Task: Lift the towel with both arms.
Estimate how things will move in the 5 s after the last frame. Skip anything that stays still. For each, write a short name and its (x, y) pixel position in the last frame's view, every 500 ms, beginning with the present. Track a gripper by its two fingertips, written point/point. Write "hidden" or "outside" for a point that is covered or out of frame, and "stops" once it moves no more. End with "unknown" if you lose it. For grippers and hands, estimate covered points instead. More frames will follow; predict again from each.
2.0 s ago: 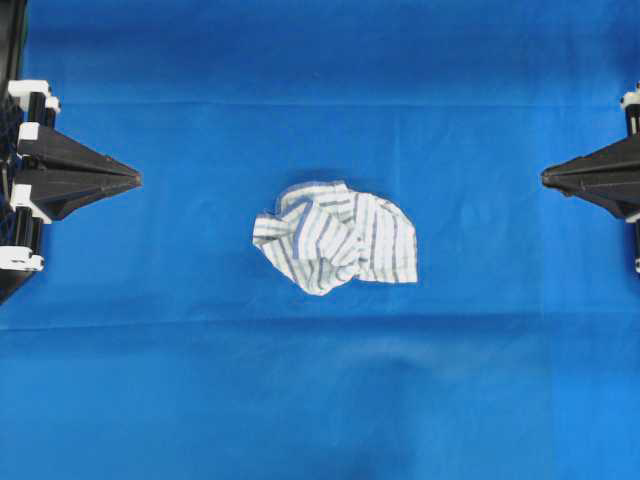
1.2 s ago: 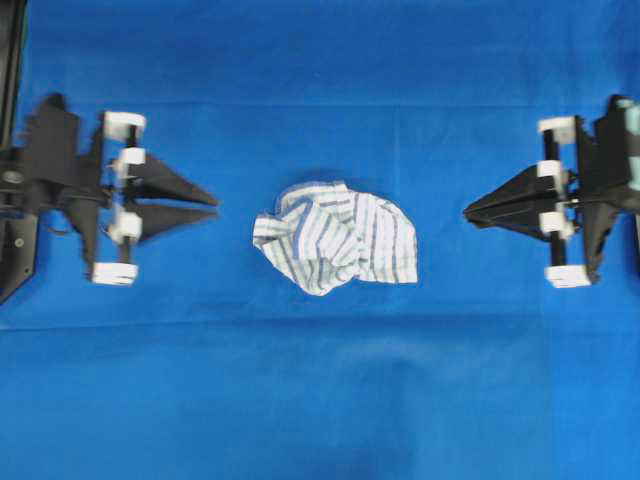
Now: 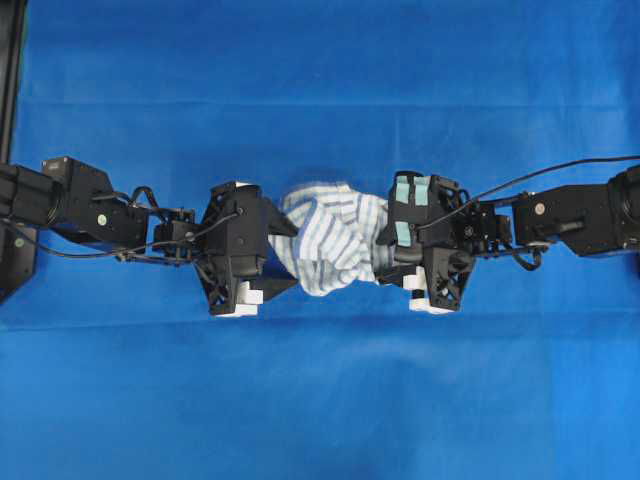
striped white towel: (337, 237) (333, 217) (328, 198) (324, 166) (325, 117) (340, 177) (346, 200) stops
robot's left gripper: (295, 239)/(292, 295) (294, 261)/(294, 267) (287, 239)/(286, 248) (257, 153)/(258, 163) (236, 103)/(237, 114) (236, 59)/(240, 155) (251, 103)/(252, 194) (291, 188)/(287, 262) (305, 223)/(301, 287) (316, 230)/(312, 288) (318, 254)/(317, 261)
robot's right gripper: (379, 286)/(380, 232) (374, 267)/(375, 248) (370, 245)/(371, 223) (384, 147)/(388, 121) (394, 107)/(398, 77) (391, 132)/(401, 51) (398, 160)/(410, 78) (392, 269)/(394, 201) (379, 293)/(380, 232) (377, 299)/(378, 241) (375, 263)/(376, 245)

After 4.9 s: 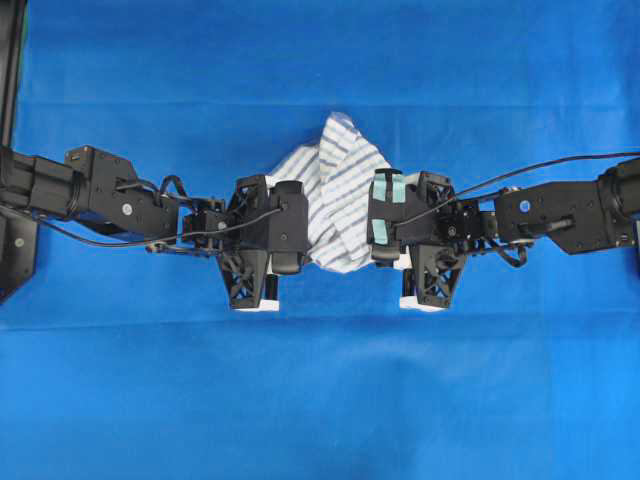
striped white towel: (343, 200) (338, 199) (326, 207) (310, 155) (305, 129) (315, 134) (368, 202) (381, 220) stops
robot's left gripper: (318, 255)/(317, 262) (313, 248)/(312, 255) (288, 217)/(287, 226) (229, 143)/(229, 154) (203, 101)/(202, 114) (206, 88)/(205, 118) (209, 50)/(207, 157) (274, 139)/(268, 228) (317, 206)/(309, 281) (335, 248)/(326, 314) (343, 260)/(335, 319)
robot's right gripper: (375, 263)/(376, 245) (367, 258)/(368, 239) (355, 213)/(357, 190) (349, 140)/(353, 110) (363, 96)/(368, 63) (361, 99)/(366, 64) (359, 124)/(375, 23) (380, 212)/(392, 128) (413, 281)/(421, 211) (439, 308)/(442, 248) (437, 315)/(439, 258)

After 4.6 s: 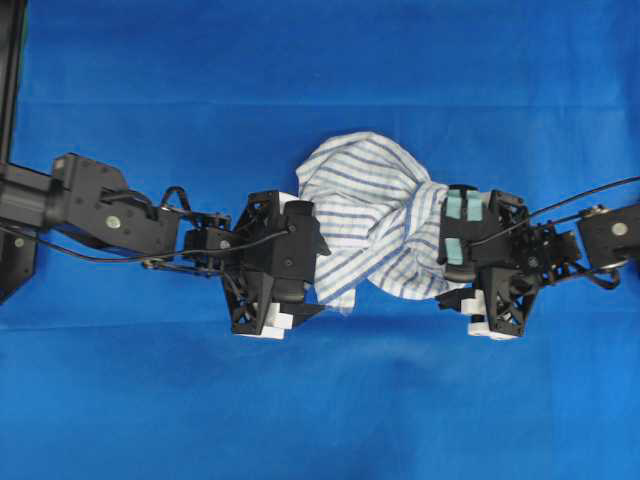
striped white towel: (381, 220) (377, 220) (374, 220) (353, 229) (323, 186) (307, 148) (302, 137) (334, 181) (334, 217) stops
robot's left gripper: (337, 252)/(328, 316) (343, 262)/(335, 318) (336, 277)/(335, 283) (307, 253)/(306, 260) (244, 173)/(244, 181) (191, 124)/(191, 134) (191, 116)/(190, 127) (194, 66)/(190, 174) (232, 130)/(227, 219) (289, 186)/(284, 259) (306, 220)/(300, 282)
robot's right gripper: (439, 311)/(441, 251) (435, 315)/(438, 259) (425, 296)/(426, 274) (388, 279)/(390, 254) (381, 192)/(388, 162) (406, 123)/(415, 87) (408, 120)/(417, 82) (400, 154)/(423, 49) (403, 200)/(423, 119) (383, 279)/(396, 211) (366, 309)/(373, 247)

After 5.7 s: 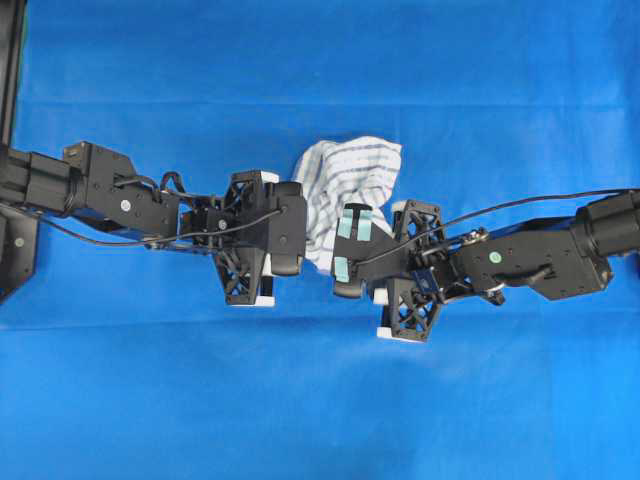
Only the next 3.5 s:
striped white towel: (334, 215) (330, 213) (321, 212) (298, 182) (289, 130) (290, 151) (291, 211) (301, 218)
robot's left gripper: (306, 249)/(304, 265) (291, 251)/(291, 258) (268, 220)/(267, 229) (243, 167)/(242, 177) (199, 118)/(198, 130) (196, 108)/(195, 122) (199, 53)/(193, 167) (222, 97)/(218, 196)
robot's right gripper: (366, 295)/(371, 260) (359, 280)/(362, 259) (358, 228)/(364, 203) (356, 163)/(362, 133) (365, 107)/(373, 69) (365, 111)/(373, 72) (359, 147)/(380, 38) (353, 188)/(370, 93)

